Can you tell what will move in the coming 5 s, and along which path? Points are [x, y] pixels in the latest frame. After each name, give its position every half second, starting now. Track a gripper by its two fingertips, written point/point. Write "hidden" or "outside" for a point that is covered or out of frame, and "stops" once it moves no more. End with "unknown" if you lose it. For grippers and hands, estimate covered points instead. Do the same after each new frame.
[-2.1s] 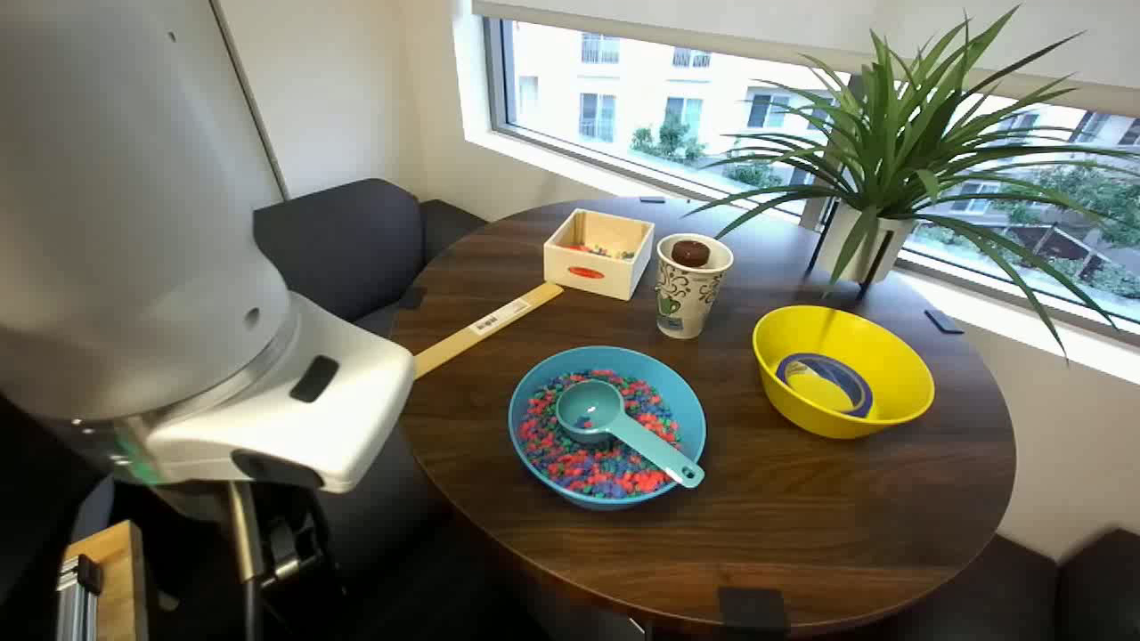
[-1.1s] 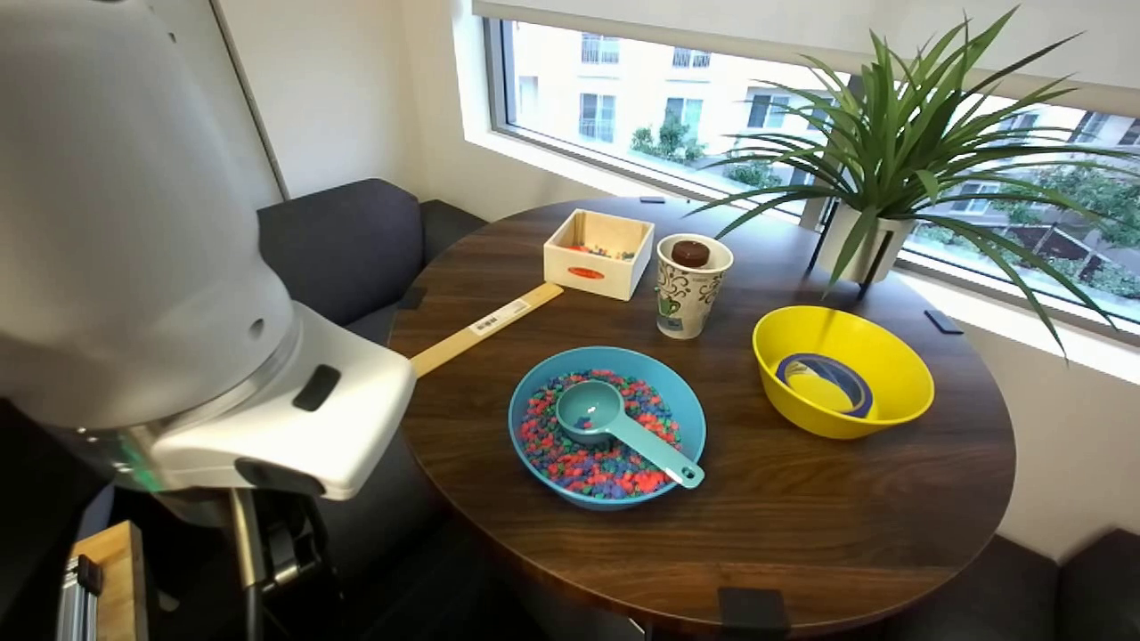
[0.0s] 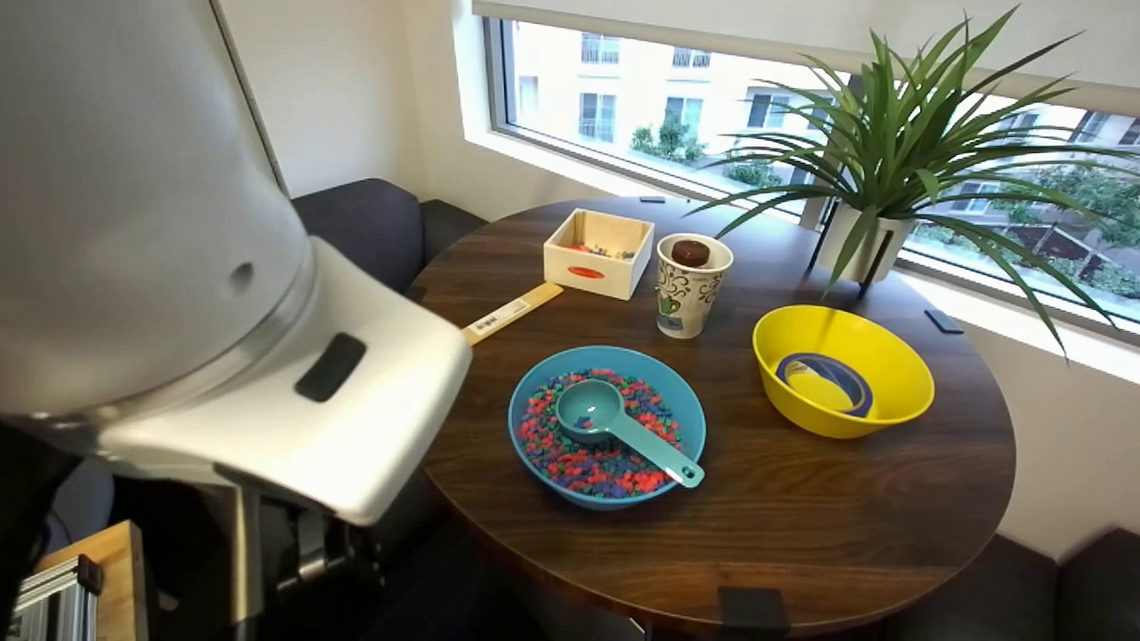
blue bowl of colorful pebbles: [607, 426] [607, 426] [607, 426] [607, 426] [607, 426] [607, 426] [607, 426] [607, 426] [607, 426] [604, 420] [587, 397]
gripper: [373, 565]/[347, 442] [491, 374]/[488, 256] [518, 382]/[529, 260] [618, 402]/[619, 282] [703, 392]/[667, 298] [693, 447]/[678, 350] [681, 529]/[682, 425] [657, 519]/[673, 415] [663, 515]/[681, 412] [657, 520]/[665, 418] [594, 451]/[610, 353]

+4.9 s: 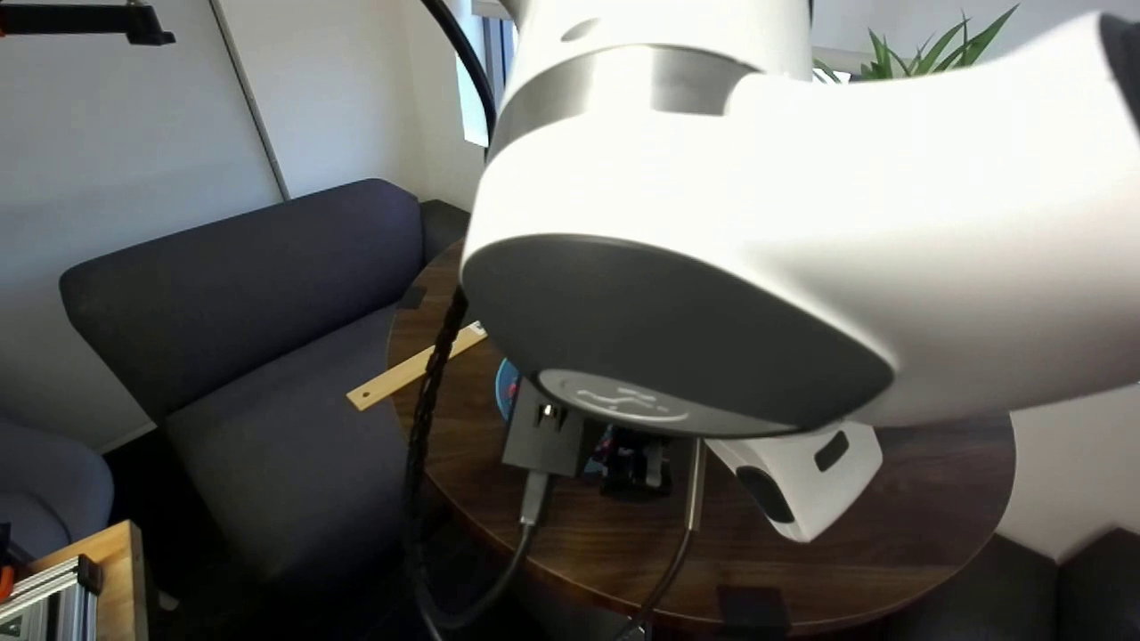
blue bowl of colorful pebbles: [588, 397] [586, 395] [586, 395] [586, 395] hidden hidden hidden [572, 372] stops
gripper: [603, 459]/[618, 361] [572, 430]/[585, 332] [623, 464]/[629, 357] [639, 474]/[646, 370] [628, 471]/[635, 374] [591, 439]/[596, 347] [618, 454]/[614, 360] [644, 455]/[639, 360] [644, 453]/[640, 358] [645, 452]/[640, 358] [642, 421]/[608, 333]

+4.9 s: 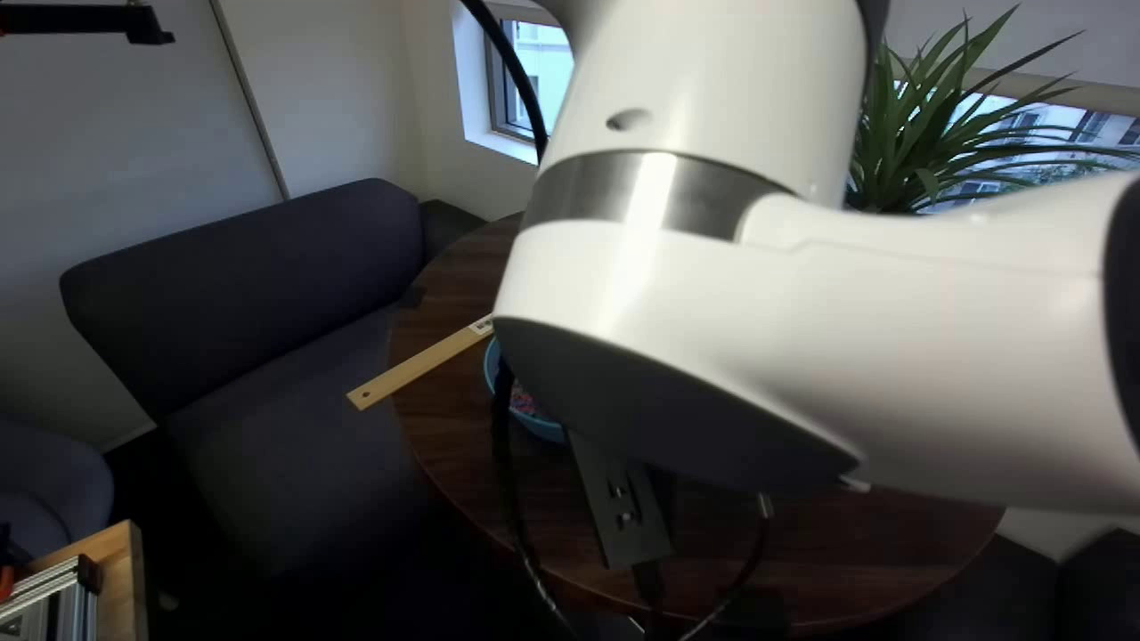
gripper: [646, 427]/[616, 337] [636, 414]/[594, 331] [646, 421]/[604, 336] [620, 458]/[580, 370] [613, 455]/[580, 369] [622, 430]/[594, 338] [610, 430]/[589, 336] [600, 434]/[581, 342] [582, 433]/[566, 338] [554, 415]/[540, 316] [551, 395]/[538, 302]

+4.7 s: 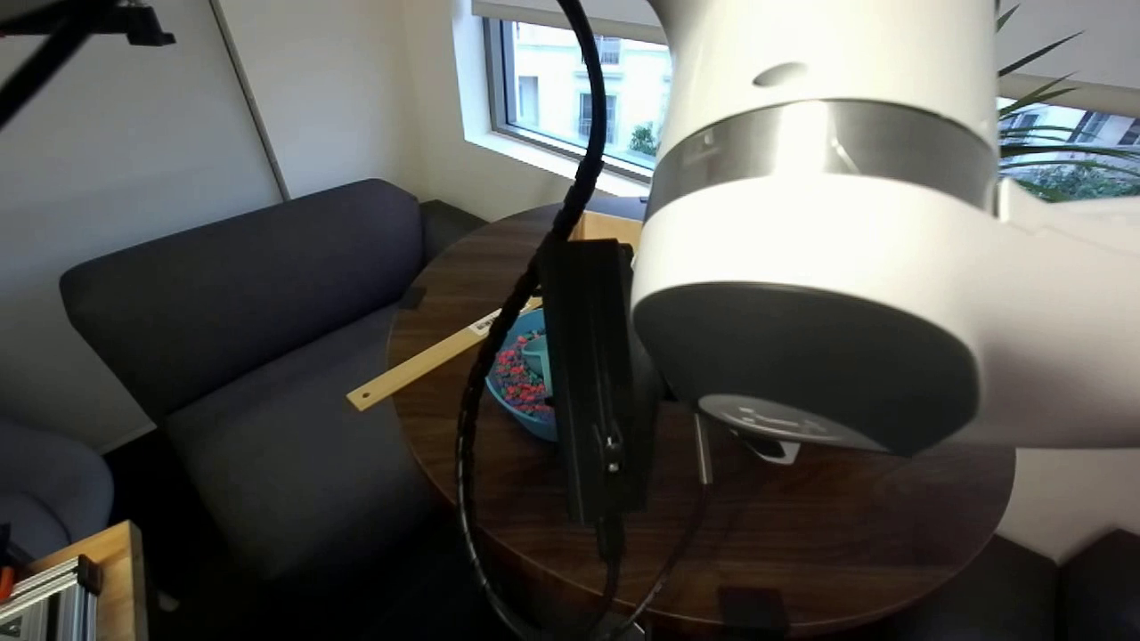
teal measuring scoop: [556, 379] [544, 378] [543, 377] [543, 377] [542, 377] [539, 372] [544, 354] [563, 323] [572, 285] [572, 298] [570, 320]
gripper: [551, 400]/[539, 303] [557, 392]/[543, 311] [575, 411]/[552, 337] [584, 416]/[535, 338] [551, 409]/[504, 349] [523, 407]/[506, 386] [519, 394]/[514, 388] [555, 364]/[549, 358] [522, 318]/[515, 311] [514, 343]/[507, 338] [513, 348]/[505, 343]

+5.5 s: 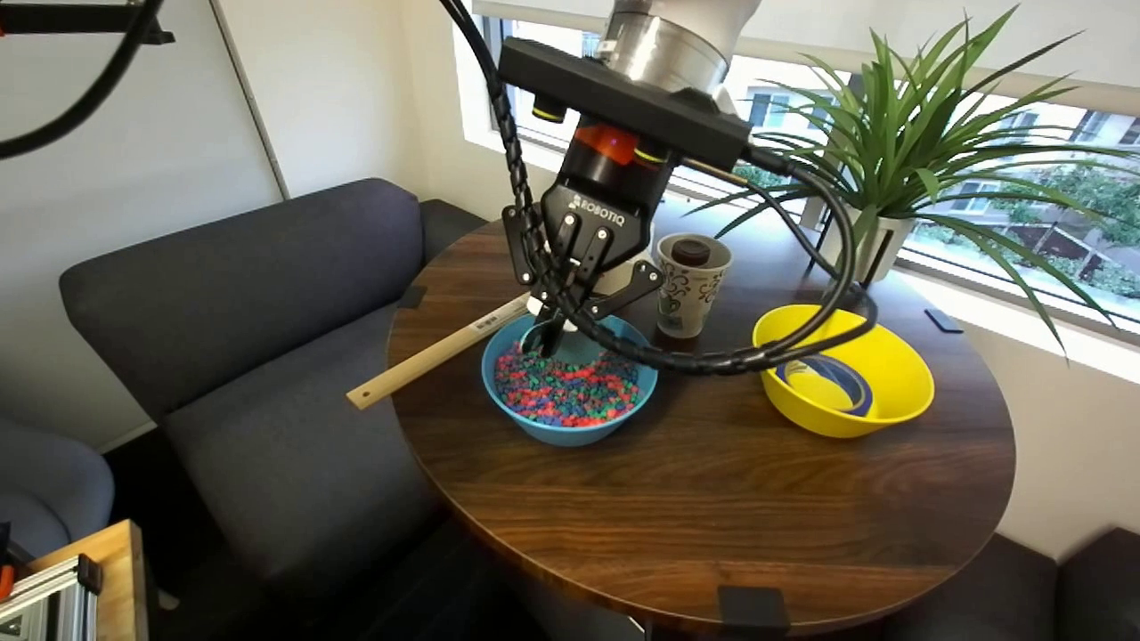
blue bowl of colorful pebbles: [570, 376] [570, 376] [572, 376] [575, 377] [574, 377] [546, 377] [533, 380] [526, 383] [521, 381] stops
teal measuring scoop: [568, 340] [600, 343] [588, 355] [573, 368] [546, 374] [510, 369] [494, 375] [484, 381] [478, 378] [475, 372] [488, 350]
gripper: [546, 357]/[538, 353] [588, 358]/[579, 356] [613, 374]/[605, 374] [578, 370]/[570, 369] [539, 376]/[530, 374] [504, 372]/[497, 369] [475, 404]/[469, 399] [459, 411]/[453, 405] [447, 407]/[442, 401] [447, 399]/[443, 393] [461, 381]/[458, 374]

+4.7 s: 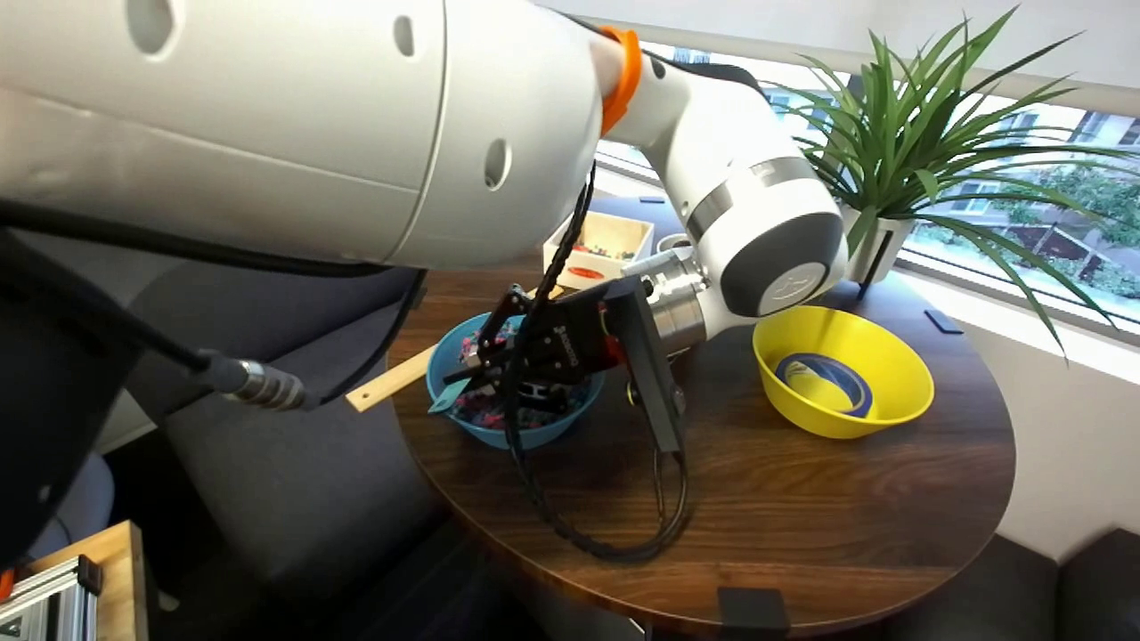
teal measuring scoop: [477, 363] [497, 338] hidden hidden hidden hidden hidden hidden hidden hidden hidden
gripper: [452, 392]/[448, 385] [473, 368]/[470, 361] [476, 344]/[472, 337] [498, 344]/[495, 337] [543, 325]/[541, 318] [572, 302]/[571, 294] [583, 306]/[582, 299] [626, 309]/[625, 301] [675, 299]/[675, 292] [711, 301]/[712, 294] [740, 301]/[742, 294]

